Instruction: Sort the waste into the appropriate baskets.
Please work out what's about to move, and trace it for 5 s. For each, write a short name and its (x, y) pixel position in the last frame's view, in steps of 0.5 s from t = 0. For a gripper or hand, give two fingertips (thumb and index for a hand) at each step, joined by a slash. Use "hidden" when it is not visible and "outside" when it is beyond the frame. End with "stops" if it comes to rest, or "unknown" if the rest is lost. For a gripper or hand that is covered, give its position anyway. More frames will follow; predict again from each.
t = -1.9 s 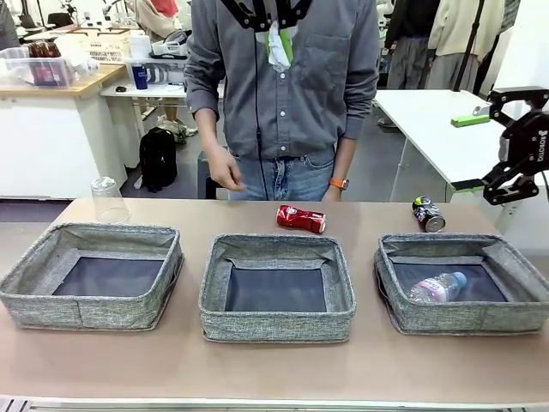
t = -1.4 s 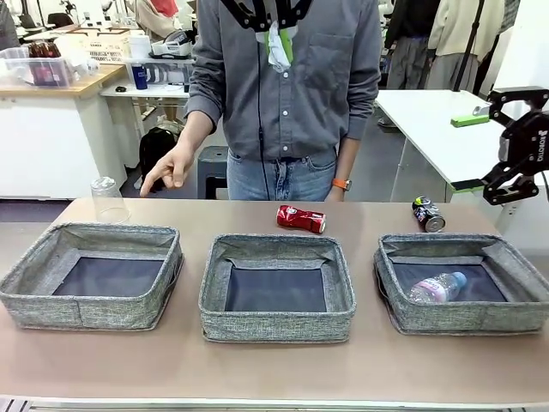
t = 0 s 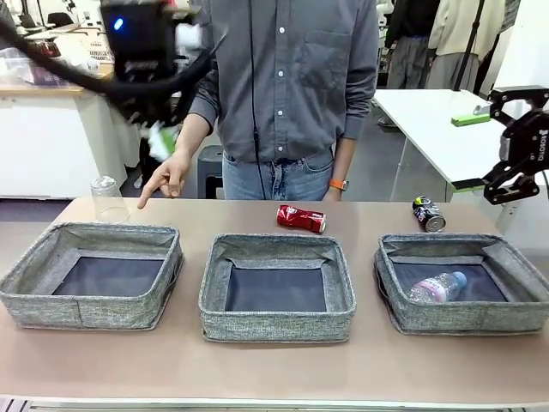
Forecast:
crumpled white tissue: (160, 142) (107, 220) (88, 244) (99, 257) (122, 283) stops
hand on the left: (175, 194)/(140, 208) (176, 196)/(140, 209) (176, 196)/(141, 209) (176, 197)/(141, 210) (190, 194)/(165, 207) (220, 185)/(221, 193) (214, 201)/(211, 212) (212, 205)/(207, 217) (218, 205)/(212, 217) (225, 205)/(220, 217) (230, 205)/(224, 217)
hand on the right: (321, 207)/(325, 219) (320, 207)/(325, 219) (321, 207)/(325, 219) (322, 207)/(326, 219) (319, 207)/(323, 219) (309, 206)/(313, 218) (301, 205)/(305, 217) (302, 204)/(306, 216) (312, 194)/(317, 205) (324, 182)/(328, 191) (349, 177)/(363, 187)
robot's left gripper: (168, 150)/(161, 150) (109, 231)/(102, 232) (91, 255)/(83, 257) (95, 245)/(84, 248) (112, 234)/(78, 243) (157, 176)/(123, 213) (118, 90)/(128, 153) stops

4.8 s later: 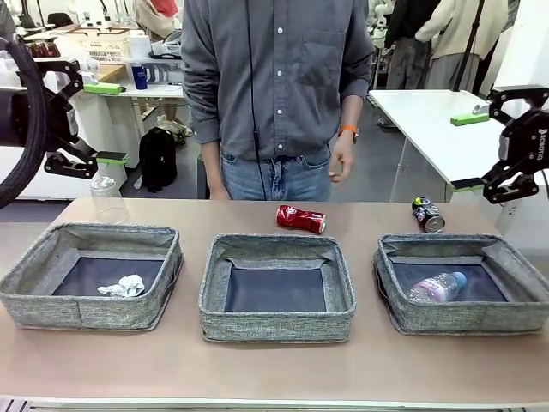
hand on the right: (331, 174)/(335, 183) (375, 181)/(404, 192) (378, 181)/(409, 191) stops
robot's right gripper: (453, 184)/(452, 124) (453, 184)/(452, 124) (453, 185)/(452, 124) (458, 202)/(429, 170) (506, 189)/(462, 184) (495, 195)/(453, 189) (463, 197)/(426, 192) (451, 197)/(418, 193) (456, 203)/(423, 199) (447, 209)/(415, 205) (446, 216)/(414, 212)

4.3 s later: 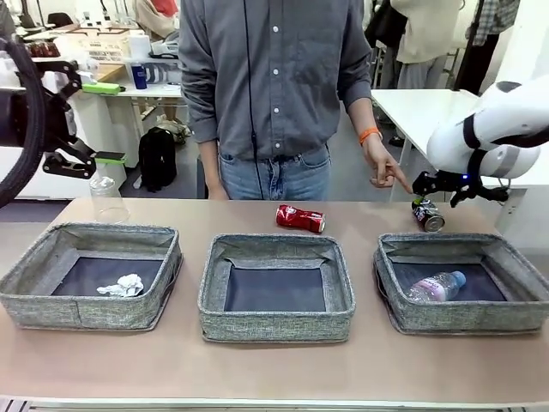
crushed black can: (428, 215) (429, 215) (430, 215) (430, 215) (430, 215) (459, 179) (440, 166) (402, 145) (363, 124) (330, 101) (315, 67)
hand on the left: (228, 205)/(223, 217) (229, 205)/(223, 217) (229, 205)/(224, 217) (230, 205)/(224, 217) (231, 205)/(225, 217) (228, 206)/(222, 218) (218, 206)/(213, 218) (215, 206)/(210, 218) (212, 206)/(207, 218) (212, 206)/(207, 218) (221, 206)/(216, 218)
hand on the right: (381, 183)/(412, 192) (381, 183)/(412, 193) (381, 183)/(412, 194) (381, 184)/(412, 194) (381, 185)/(412, 195) (367, 184)/(383, 189) (329, 200)/(335, 209) (322, 202)/(327, 211) (315, 204)/(319, 214) (310, 205)/(314, 217) (316, 206)/(320, 218)
robot's right gripper: (452, 205)/(420, 201) (445, 215)/(414, 211) (443, 218)/(418, 215) (436, 217)/(424, 216) (437, 216)/(423, 215) (465, 184)/(450, 179) (444, 172)/(427, 167) (438, 179)/(421, 175) (408, 155)/(387, 147) (335, 114)/(310, 105) (311, 81)/(284, 73)

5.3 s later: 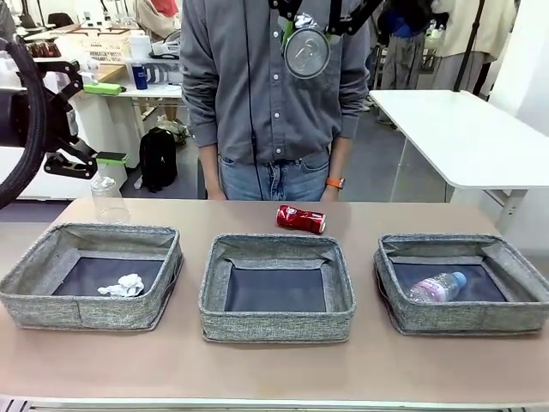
crushed black can: (305, 47) (305, 48) (305, 49) (305, 49) (305, 49) (297, 75) (283, 118) (270, 161) (266, 212) (268, 269) (269, 270)
hand on the right: (319, 207)/(323, 219) (319, 207)/(323, 219) (319, 207)/(323, 219) (315, 202)/(320, 212) (298, 186)/(296, 197) (287, 183)/(282, 197) (285, 190)/(284, 208) (283, 197)/(286, 219) outside outside outside
robot's right gripper: (316, 59)/(288, 50) (315, 60)/(287, 51) (315, 60)/(287, 51) (315, 60)/(287, 51) (315, 60)/(287, 51) (315, 60)/(287, 51) (315, 60)/(287, 51) (287, 120)/(261, 114) (265, 233)/(244, 228) (273, 266)/(254, 263) (279, 268)/(254, 263)

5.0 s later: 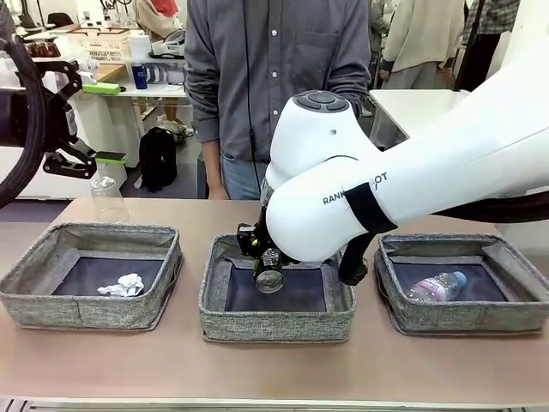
crushed black can: (269, 270) (269, 277) (269, 284) stops
hand on the left: (229, 205)/(223, 217) (222, 205)/(216, 217) (215, 206)/(210, 218) (209, 206)/(204, 218) (209, 206)/(204, 218) (214, 206)/(209, 218) (221, 206)/(216, 218) (228, 205)/(223, 217) (224, 201)/(218, 211) (176, 179)/(166, 178) (162, 176)/(134, 178)
hand on the right: outside outside outside (304, 196)/(308, 206) (304, 205)/(308, 217) (305, 206)/(310, 218) (312, 206)/(316, 218) (318, 207)/(322, 219) stops
robot's right gripper: (279, 268)/(254, 263) (287, 267)/(249, 259) (280, 251)/(236, 236) (332, 206)/(291, 164) (399, 177)/(393, 120) (418, 158)/(425, 94) (419, 175)/(422, 112) (417, 170)/(421, 106) stops

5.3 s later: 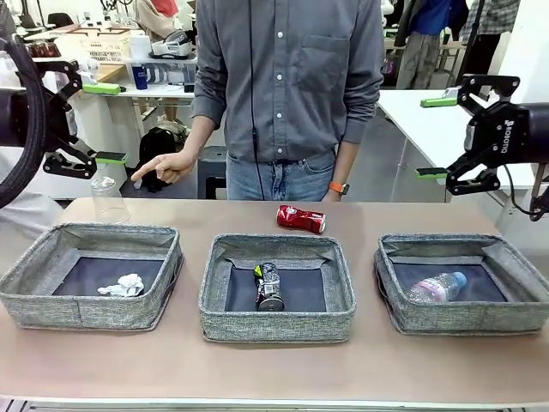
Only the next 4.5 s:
robot's left gripper: (119, 92)/(126, 155) (111, 113)/(120, 157) (71, 135)/(64, 141) (81, 132)/(76, 139) (75, 167)/(82, 160) (66, 174)/(57, 161) (68, 180)/(64, 168) (78, 201)/(81, 186) (96, 202)/(97, 186) (109, 202)/(111, 188)

